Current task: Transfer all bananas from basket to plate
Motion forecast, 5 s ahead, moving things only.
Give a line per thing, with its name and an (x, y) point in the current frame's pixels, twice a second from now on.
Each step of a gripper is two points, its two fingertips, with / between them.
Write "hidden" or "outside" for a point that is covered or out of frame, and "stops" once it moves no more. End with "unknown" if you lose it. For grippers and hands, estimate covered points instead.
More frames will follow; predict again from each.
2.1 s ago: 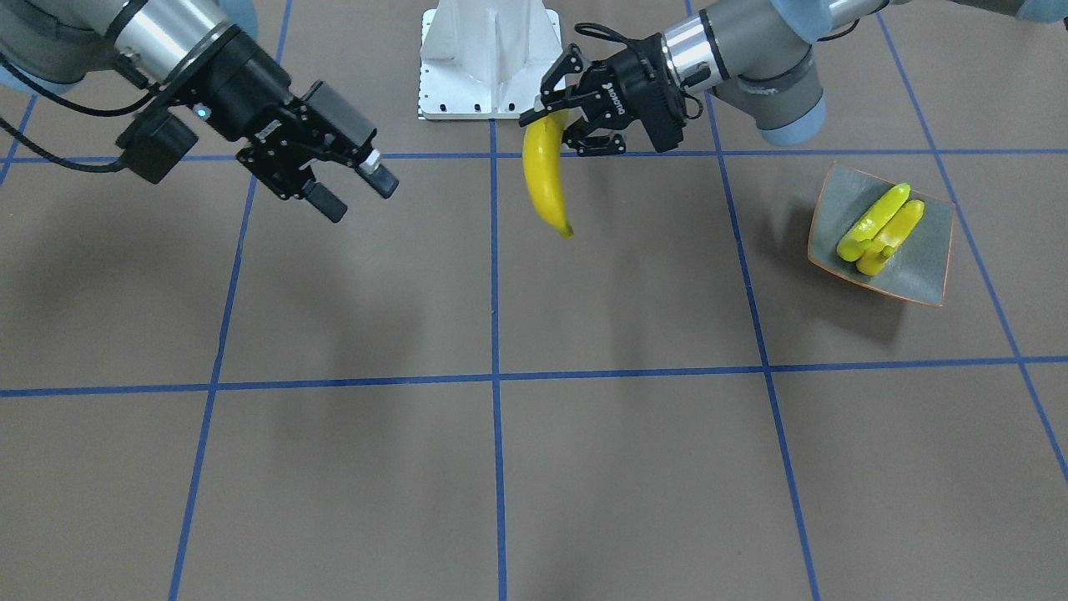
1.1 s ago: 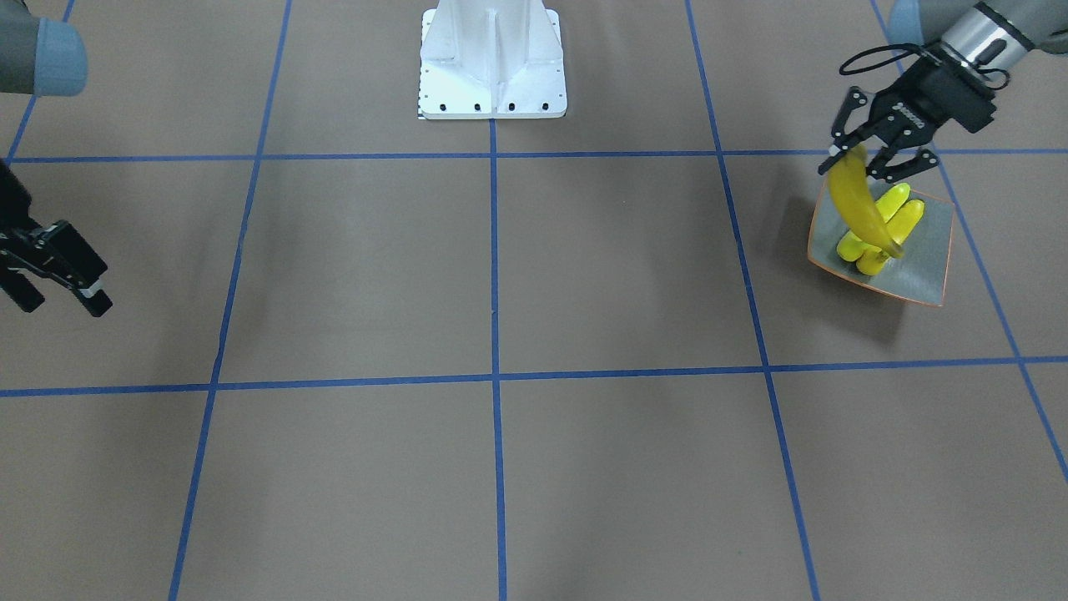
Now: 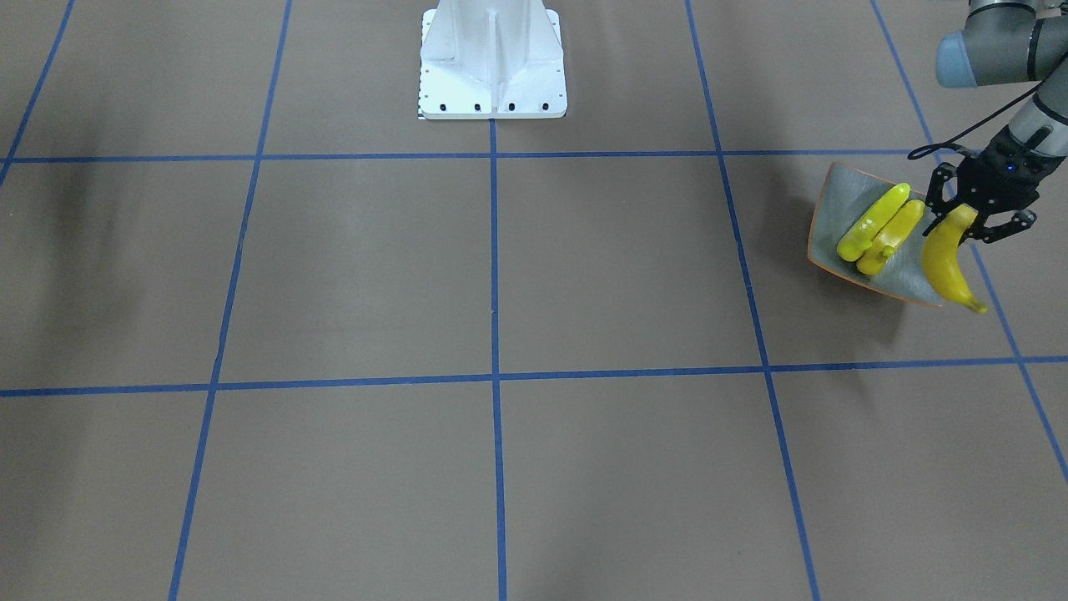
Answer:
yellow banana: (948, 260) (910, 247) stops
robot's left gripper: (950, 250)/(929, 236) (948, 253)/(907, 224) (959, 259)/(907, 220) (972, 271)/(915, 231) (973, 271)/(915, 231) (973, 271)/(915, 230) (972, 270)/(915, 230) (973, 270)/(916, 229) (972, 270)/(914, 229) (952, 276)/(890, 236) (818, 281)/(763, 236)

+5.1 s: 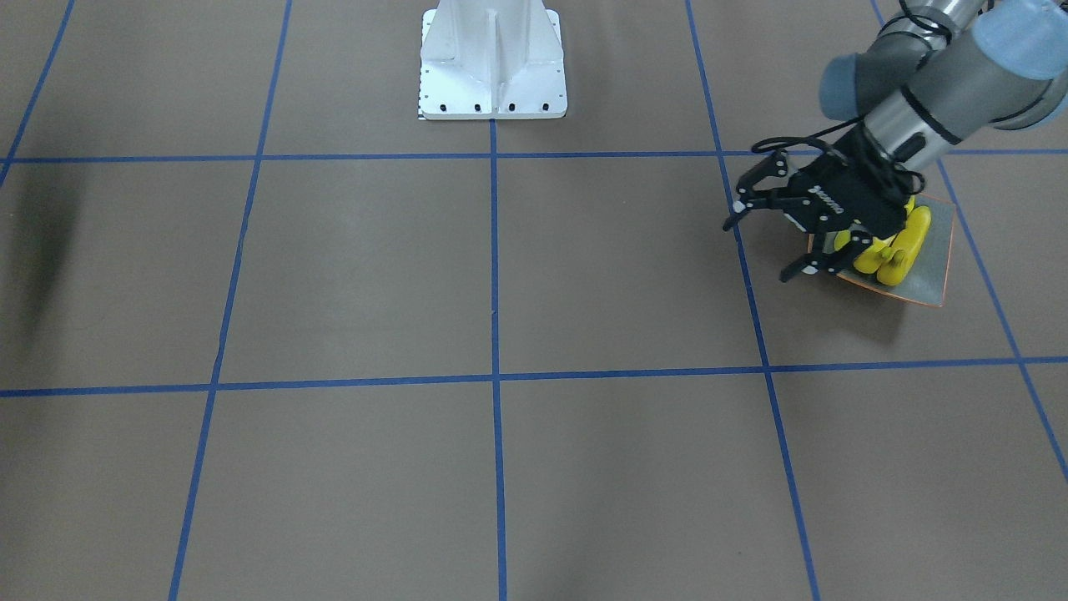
yellow banana: hidden hidden hidden (400, 214) (436, 194) (473, 173) (509, 153) (562, 164) (619, 176) (777, 197) (862, 201)
robot's left gripper: (787, 278)/(734, 231) (627, 228)/(579, 175) (568, 194)/(519, 136) (540, 149)/(493, 87) (529, 136)/(483, 73) (529, 136)/(482, 73) (520, 130)/(489, 87) (522, 125)/(504, 99) (602, 149)/(584, 127) (756, 181)/(738, 162) (881, 194)/(859, 179)
robot's right gripper: outside outside (215, 268)/(192, 266) (394, 207)/(369, 209) (469, 157)/(442, 162) (494, 141)/(467, 149) (518, 128)/(491, 138) (515, 138)/(461, 161) (401, 220)/(343, 229) (223, 299)/(162, 283) (52, 305)/outside

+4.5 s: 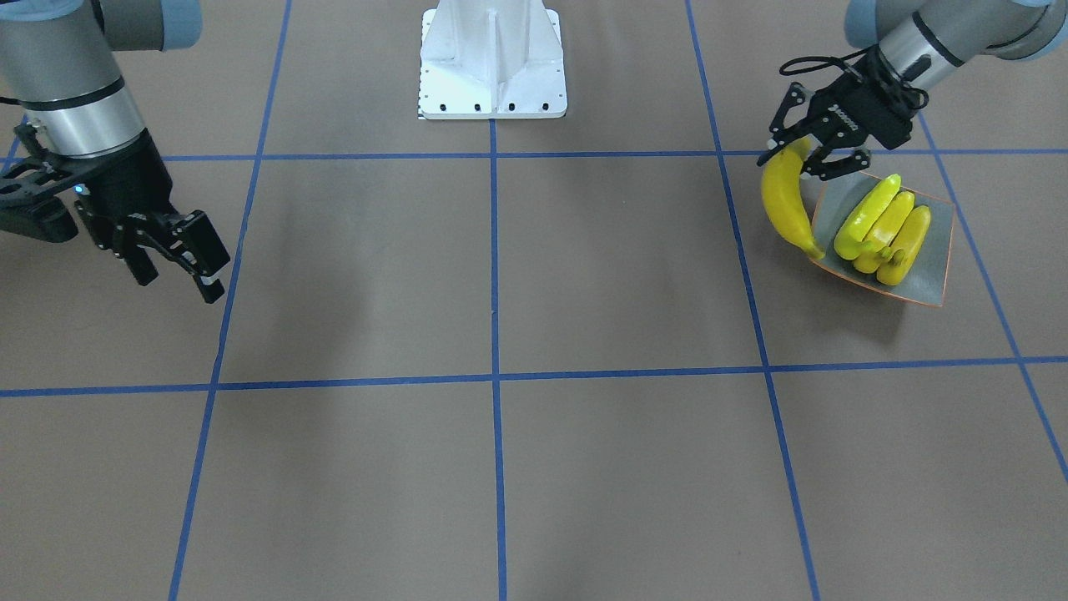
yellow banana: (788, 199) (868, 201) (880, 201) (853, 201) stops
robot's left gripper: (766, 182)/(748, 164) (886, 194)/(864, 180) (886, 194)/(867, 179) (865, 191)/(848, 174) (883, 209)/(844, 172) (951, 228)/(896, 191) outside/(1007, 200) outside outside stops
robot's right gripper: (213, 301)/(151, 285) (40, 303)/outside outside outside outside outside outside outside outside outside outside

